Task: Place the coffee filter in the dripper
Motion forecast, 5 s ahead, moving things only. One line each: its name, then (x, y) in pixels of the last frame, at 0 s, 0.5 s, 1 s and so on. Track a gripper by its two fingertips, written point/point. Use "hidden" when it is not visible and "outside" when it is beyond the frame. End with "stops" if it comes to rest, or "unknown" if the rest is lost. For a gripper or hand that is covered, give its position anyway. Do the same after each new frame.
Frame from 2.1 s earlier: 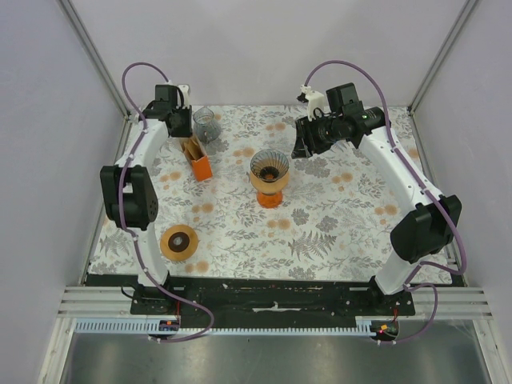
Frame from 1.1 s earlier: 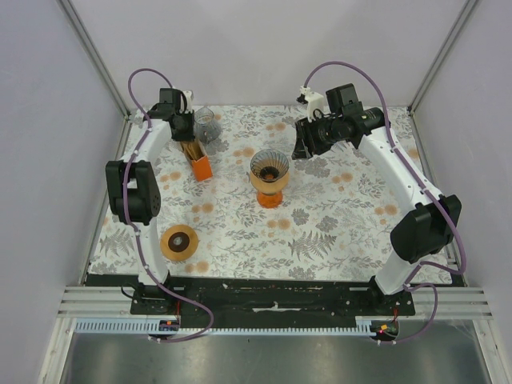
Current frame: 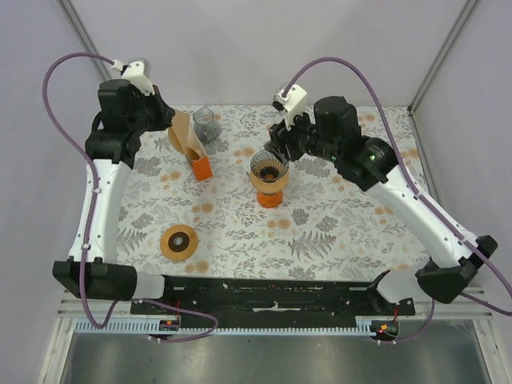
brown paper coffee filter: (180, 132) (184, 142) hidden hidden (213, 141) (258, 133) (269, 144) (271, 147) (272, 149) (268, 149) (263, 147)
robot's left gripper: (173, 111)/(173, 111) (176, 125)/(176, 125) (179, 126)/(179, 126) (182, 128)/(182, 128) (186, 135)/(195, 133) (215, 126)/(236, 132) (250, 135)/(264, 139) (253, 128)/(268, 132) (257, 132)/(272, 135) (258, 143)/(263, 145) (259, 147)/(259, 147)
robot's right gripper: (267, 144)/(279, 131) (183, 175)/(199, 152) (179, 159)/(195, 141) (190, 148)/(203, 136) (208, 139)/(208, 139) (260, 129)/(260, 129) (269, 139)/(269, 139) (276, 144)/(276, 144) (274, 144)/(274, 144) (278, 142)/(278, 142) (267, 139)/(274, 136)

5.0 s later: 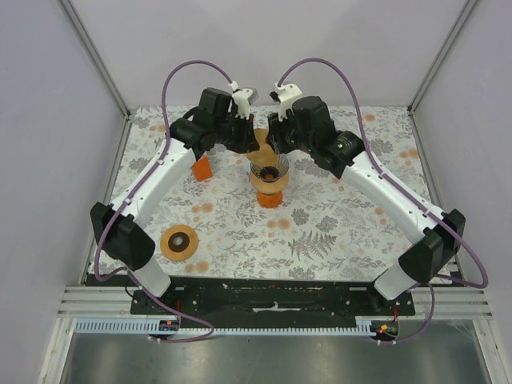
brown paper coffee filter: (263, 147) (265, 151) (262, 153) (260, 156) (261, 155) (262, 152) (262, 153) (265, 157) (269, 161) stops
robot's left gripper: (259, 147)/(259, 147) (256, 148)/(256, 148) (255, 148)/(255, 148) (255, 148)/(255, 148) (255, 148)/(255, 148) (255, 147)/(255, 147) (254, 149)/(254, 149) (256, 156)/(256, 156) (255, 160)/(262, 164) (251, 155)/(254, 156) (253, 158)/(253, 158)
robot's right gripper: (267, 139)/(274, 136) (279, 133)/(287, 130) (254, 161)/(269, 149) (261, 146)/(271, 140) (275, 140)/(281, 137) (273, 147)/(278, 144) (274, 141)/(274, 141) (275, 151)/(275, 151) (279, 162)/(279, 162) (279, 162)/(279, 162) (274, 159)/(283, 155)

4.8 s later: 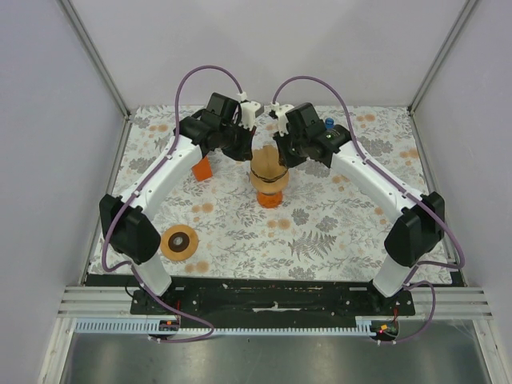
robot's right gripper: (280, 163)/(281, 162) (272, 152)/(281, 147) (266, 163)/(266, 163) (267, 177)/(267, 177) (266, 178)/(266, 178) (266, 177)/(266, 177) (264, 174)/(266, 173) (262, 154)/(270, 145) (268, 159)/(282, 145) (273, 158)/(273, 158) (271, 166)/(274, 163)

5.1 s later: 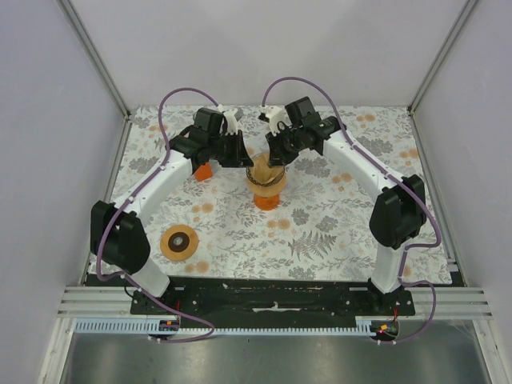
brown paper coffee filter: (266, 168) (266, 166) (266, 166) (266, 166) (266, 165) (268, 163) (272, 164) (295, 166) (334, 173) (351, 176) (353, 176)
glass dripper on orange stand: (266, 181) (266, 179) (266, 180) (266, 180) (266, 180) (266, 180) (271, 180) (292, 183) (330, 189) (346, 192) (347, 192)
robot's left gripper: (252, 164)/(252, 164) (250, 164)/(254, 164) (247, 158)/(258, 159) (247, 152)/(260, 154) (226, 143)/(240, 143) (178, 129)/(192, 126) (170, 135)/(184, 131) (171, 134)/(185, 131) (171, 133)/(184, 130) (195, 119)/(211, 122) (203, 110)/(218, 115)
robot's right gripper: (271, 164)/(271, 164) (270, 165)/(273, 162) (267, 172)/(283, 157) (267, 161)/(283, 143) (255, 174)/(263, 152) (232, 199)/(231, 195) (248, 198)/(248, 196) (278, 191)/(278, 189) (330, 191)/(331, 189) (313, 188)/(327, 168) (288, 154)/(306, 134)

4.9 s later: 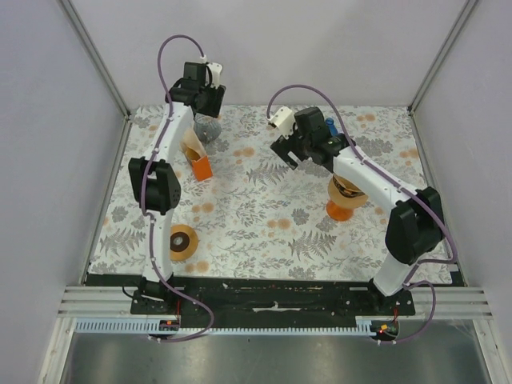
clear glass server: (206, 125) (210, 130) (227, 147) (250, 200) (253, 205) stops
wooden ring holder: (179, 242) (179, 242) (179, 242) (179, 242) (179, 242) (179, 242) (179, 242) (180, 241) (193, 220) (215, 200) (221, 203)
robot's left gripper: (202, 107)/(218, 112) (211, 124)/(220, 128) (238, 146)/(238, 146) (258, 204)/(258, 204) (256, 205)/(259, 219) (197, 184)/(205, 194) (173, 230)/(179, 235) (173, 234)/(177, 237) (189, 217)/(189, 217) (216, 190)/(216, 190) (223, 199)/(223, 199)
robot's right gripper: (289, 157)/(306, 137) (298, 153)/(318, 132) (309, 155)/(332, 135) (319, 159)/(344, 140) (320, 161)/(347, 142) (315, 167)/(339, 146) (313, 171)/(336, 150) (312, 172)/(335, 151) (301, 180)/(319, 155) (251, 205)/(250, 172) (230, 209)/(224, 183)

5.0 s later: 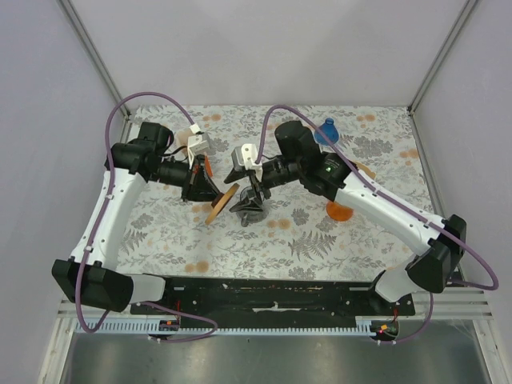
wooden ring holder: (222, 203) (222, 201) (244, 185) (246, 187) (243, 186) (247, 195) (251, 198) stops
robot's left gripper: (224, 199)/(224, 199) (220, 184)/(225, 195) (209, 155)/(228, 168) (227, 163)/(243, 182) (235, 172)/(242, 181) (237, 187)/(245, 194) (242, 191)/(250, 197) (242, 187)/(253, 195) (241, 172)/(254, 181) (230, 166)/(243, 174) (228, 166)/(241, 174)
robot's right gripper: (230, 209)/(224, 183) (232, 194)/(232, 193) (253, 180)/(253, 180) (252, 181)/(253, 181) (251, 180)/(253, 179) (267, 160)/(282, 154) (283, 158)/(302, 150) (296, 141)/(317, 133) (345, 92)/(369, 91) (336, 115)/(346, 116) (329, 120)/(337, 120)

